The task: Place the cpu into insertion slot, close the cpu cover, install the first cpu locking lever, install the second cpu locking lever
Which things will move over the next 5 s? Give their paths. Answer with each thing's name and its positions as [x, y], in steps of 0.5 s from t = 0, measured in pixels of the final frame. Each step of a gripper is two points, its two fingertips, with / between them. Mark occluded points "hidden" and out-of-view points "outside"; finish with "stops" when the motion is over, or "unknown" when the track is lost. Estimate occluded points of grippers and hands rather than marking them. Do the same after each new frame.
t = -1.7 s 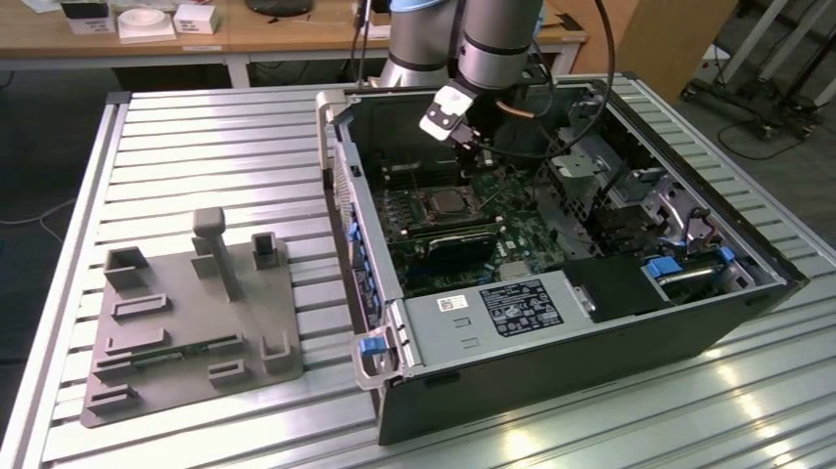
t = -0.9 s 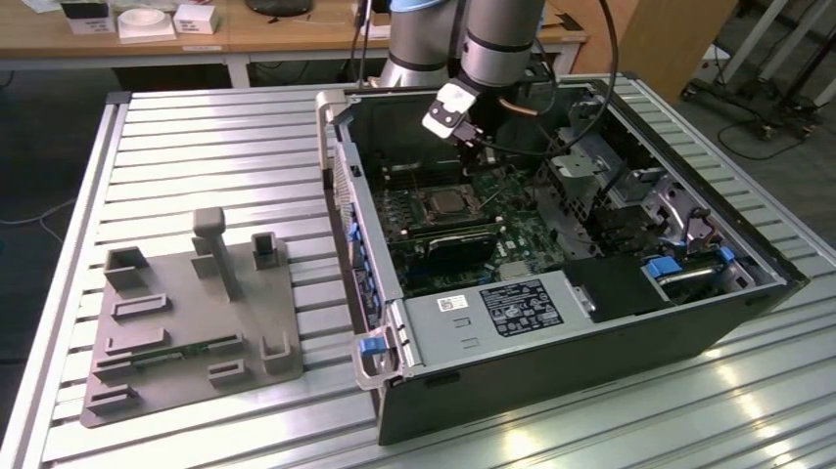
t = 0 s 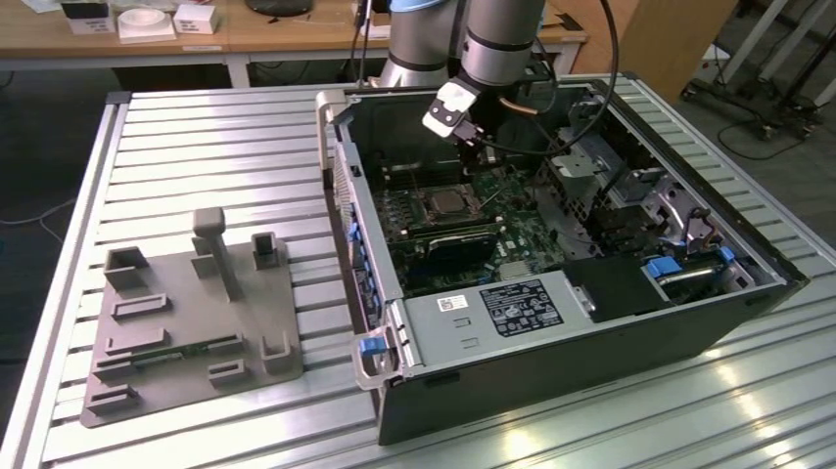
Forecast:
gripper: [466, 183]/[466, 183] [466, 183]/[466, 183] [468, 183]/[468, 183] [469, 183]/[469, 182] [470, 179]/[470, 179] [472, 179]/[472, 178] [476, 179]/[476, 178] [476, 176]/[476, 176] [478, 173]/[478, 173] [483, 172]/[483, 172] [486, 172]/[486, 172]

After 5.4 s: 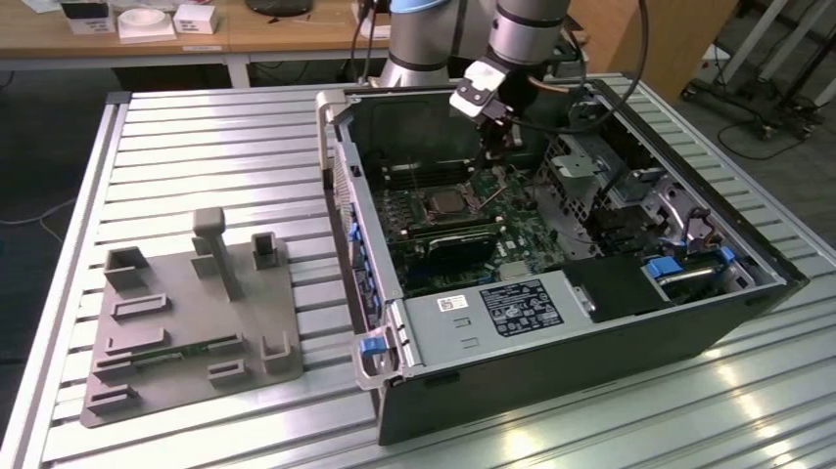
gripper: [487, 169]/[487, 169] [489, 166]/[488, 165] [489, 165]/[488, 165] [489, 165]/[489, 165] [490, 165]/[490, 165] [495, 165]/[495, 164] [501, 164]/[501, 164] [505, 164]/[505, 163] [510, 163]/[509, 163] stops

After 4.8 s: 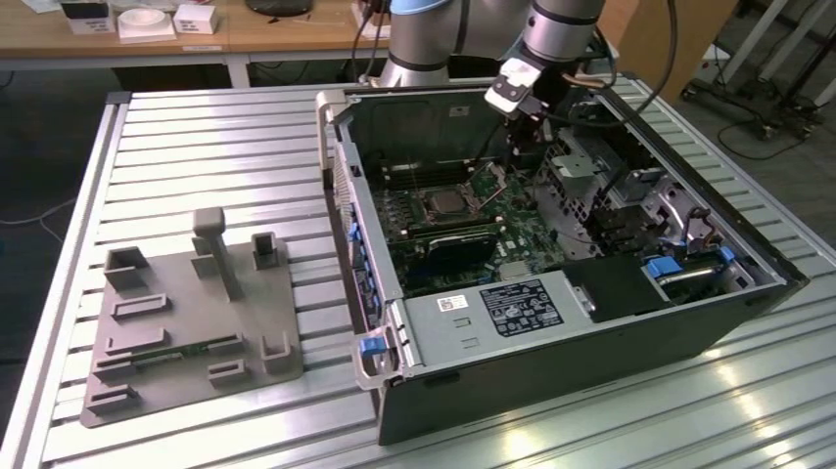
gripper: [514, 165]/[514, 165] [514, 168]/[513, 168] [513, 172]/[513, 172] [511, 176]/[511, 176] [510, 178]/[509, 178] [509, 179]/[509, 179] [508, 179]/[508, 179] [505, 179]/[505, 179] [502, 180]/[502, 179] stops

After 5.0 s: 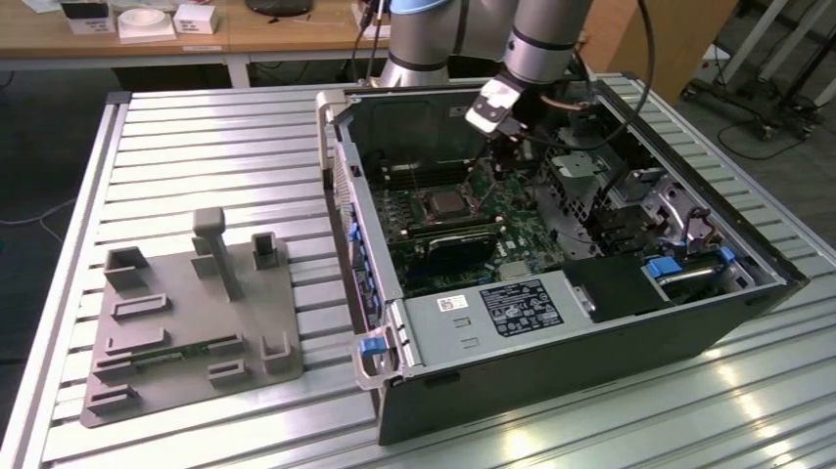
metal cpu cover: [481, 181] [478, 180] [475, 180] [473, 180] [471, 180] [462, 188] [449, 201] stops

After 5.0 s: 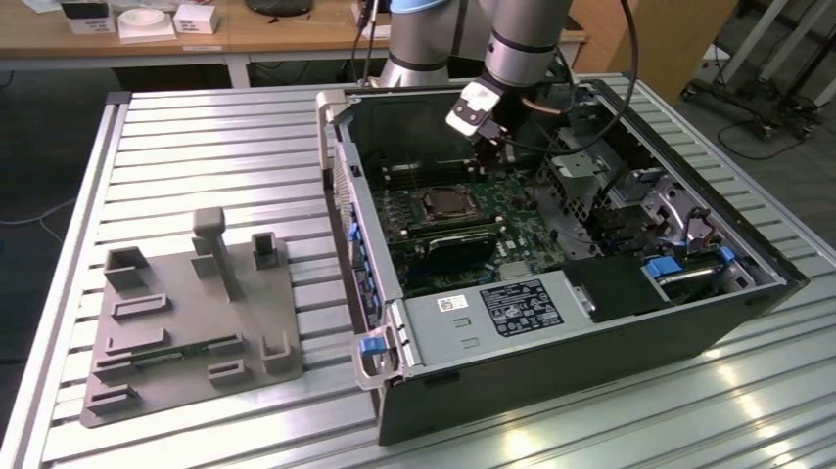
gripper: [480, 183]/[480, 183] [474, 184]/[474, 184] [468, 187]/[468, 187] [464, 189]/[464, 188] [458, 191]/[457, 190] [456, 191]/[456, 190] [456, 191]/[456, 190] [456, 191]/[456, 191] [453, 192]/[453, 192] [447, 195]/[447, 195] [440, 197]/[440, 197]

